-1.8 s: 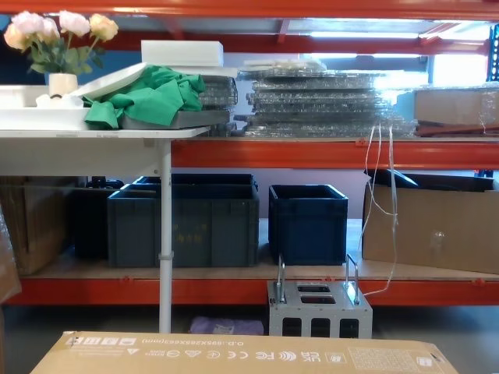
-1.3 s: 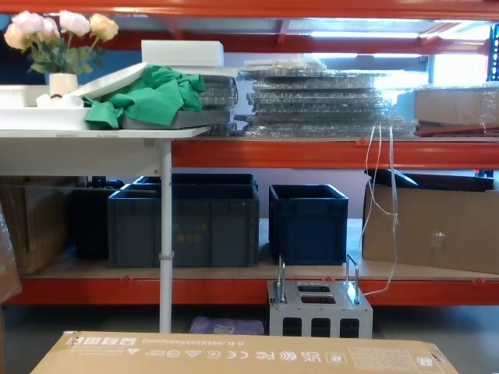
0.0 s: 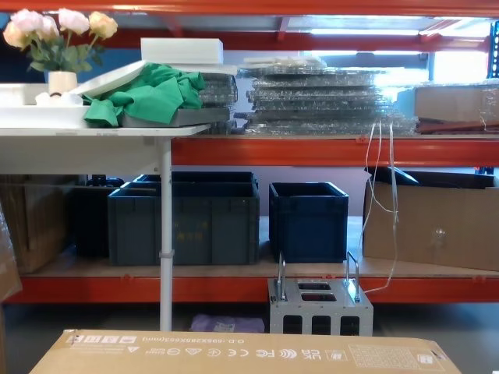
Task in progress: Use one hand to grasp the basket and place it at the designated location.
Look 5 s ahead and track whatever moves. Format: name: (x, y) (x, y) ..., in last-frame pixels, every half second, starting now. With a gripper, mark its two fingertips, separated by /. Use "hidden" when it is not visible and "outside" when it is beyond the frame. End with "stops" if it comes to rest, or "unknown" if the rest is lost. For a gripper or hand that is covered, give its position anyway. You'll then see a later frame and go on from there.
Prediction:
clear plastic basket with brown bar handle: hidden hidden hidden hidden hidden (485, 148) (484, 174) (482, 217) (481, 260) (470, 275) (457, 279)

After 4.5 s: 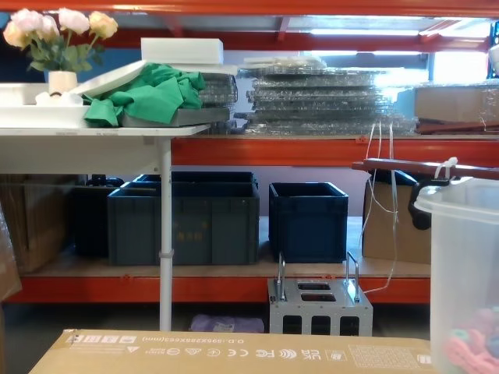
clear plastic basket with brown bar handle: (470, 275) (457, 279) (438, 284) (426, 291) (414, 299) (401, 306) (385, 312) (371, 318) (361, 324) (354, 330) (349, 336)
black two-finger gripper: outside outside outside outside outside (481, 285)/(476, 280) (467, 305)/(462, 299) (445, 325)/(440, 319) (430, 343)/(425, 336) (420, 359)/(416, 352) (412, 371)/(408, 367)

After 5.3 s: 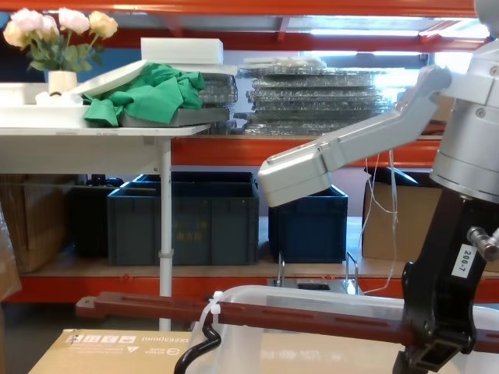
clear plastic basket with brown bar handle: (347, 340) (343, 346) (344, 353) stops
black two-finger gripper: (407, 372)/(404, 372) (408, 372)/(404, 372) (412, 372)/(408, 372) (416, 372)/(412, 372) (419, 372)/(408, 372) (421, 372)/(402, 372) (419, 372)/(399, 372) (410, 372)/(391, 355) (400, 372)/(383, 332) (398, 343)/(387, 287) (412, 283)/(403, 234)

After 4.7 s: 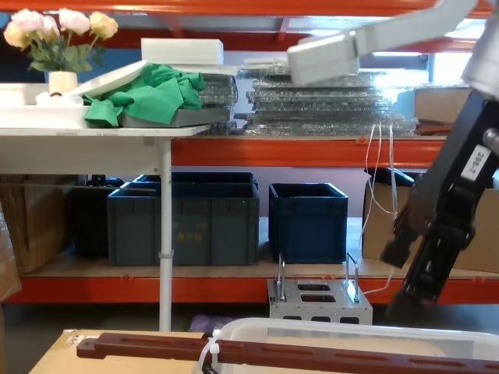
black two-finger gripper: (400, 323)/(391, 263) (421, 259)/(411, 215) (443, 218)/(431, 181) (447, 215)/(434, 176) (442, 220)/(430, 182) (421, 259)/(408, 213) (408, 285)/(394, 236) (395, 319)/(381, 263) (391, 357)/(374, 294) (400, 372)/(378, 323) (414, 372)/(386, 352)

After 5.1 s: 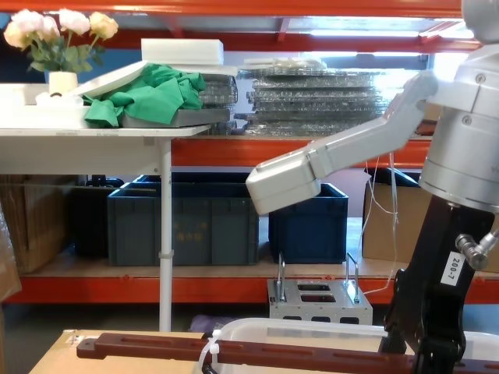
black two-finger gripper: (417, 372)/(388, 358) (417, 372)/(389, 365) (417, 372)/(390, 372) (418, 372)/(392, 372) (420, 372)/(396, 372) (419, 372)/(396, 372) (414, 372)/(391, 366) (409, 372)/(390, 369) (404, 372)/(391, 372) (399, 372)/(394, 372) (399, 372)/(395, 372)

